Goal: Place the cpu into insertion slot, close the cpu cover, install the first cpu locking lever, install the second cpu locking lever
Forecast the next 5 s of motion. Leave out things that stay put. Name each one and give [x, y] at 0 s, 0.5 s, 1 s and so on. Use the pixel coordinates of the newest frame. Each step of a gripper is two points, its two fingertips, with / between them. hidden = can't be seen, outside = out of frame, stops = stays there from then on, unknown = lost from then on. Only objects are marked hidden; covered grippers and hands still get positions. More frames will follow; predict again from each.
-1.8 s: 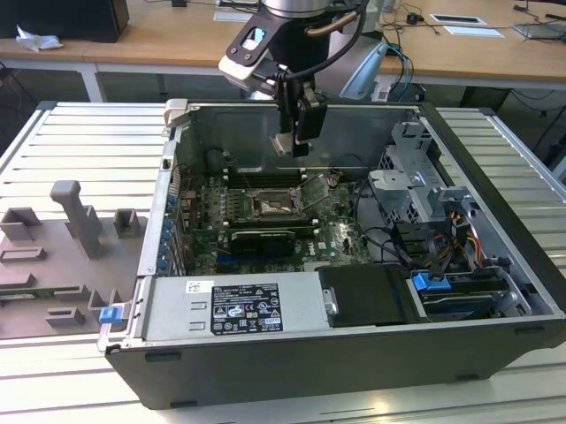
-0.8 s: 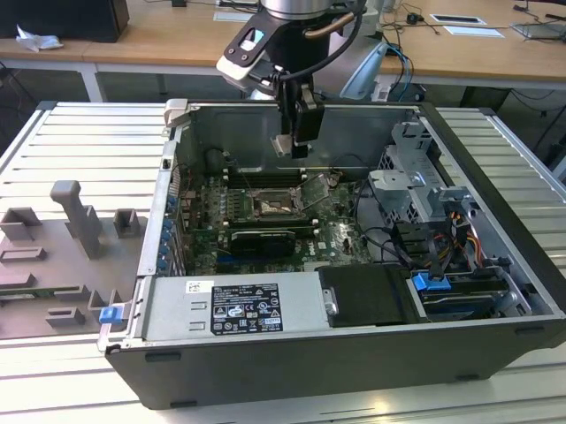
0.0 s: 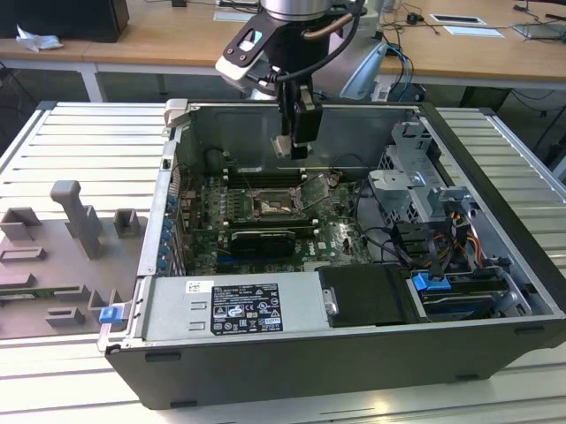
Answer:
silver square CPU: [287, 145] [287, 146] [287, 147] [287, 149] [287, 151] [287, 153] [287, 156] [287, 158] [287, 160] [286, 163] [284, 165]
gripper: [298, 160]/[290, 140] [298, 161]/[290, 141] [298, 162]/[291, 142] [297, 163]/[291, 143] [297, 166]/[291, 146] [296, 168]/[291, 148] [295, 170]/[290, 151] [295, 172]/[290, 153] [294, 174]/[290, 155] stops

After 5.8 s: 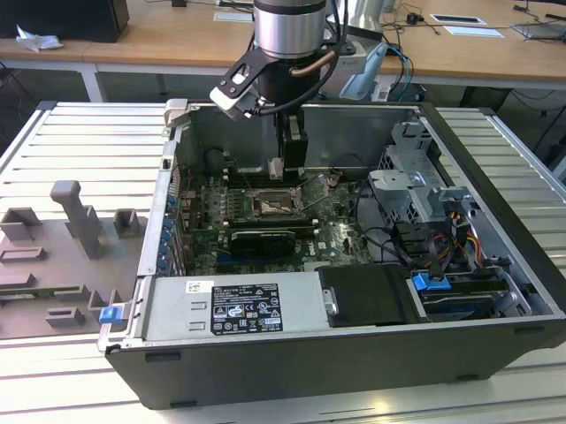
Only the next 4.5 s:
silver square CPU: [282, 169] [282, 171] [282, 173] [281, 175] [281, 178] [280, 183] [280, 185] stops
gripper: [290, 182]/[286, 163] [290, 184]/[286, 164] [289, 185]/[286, 166] [289, 187]/[286, 168] [288, 192]/[286, 172] [288, 196]/[285, 177] [287, 198]/[285, 179] stops

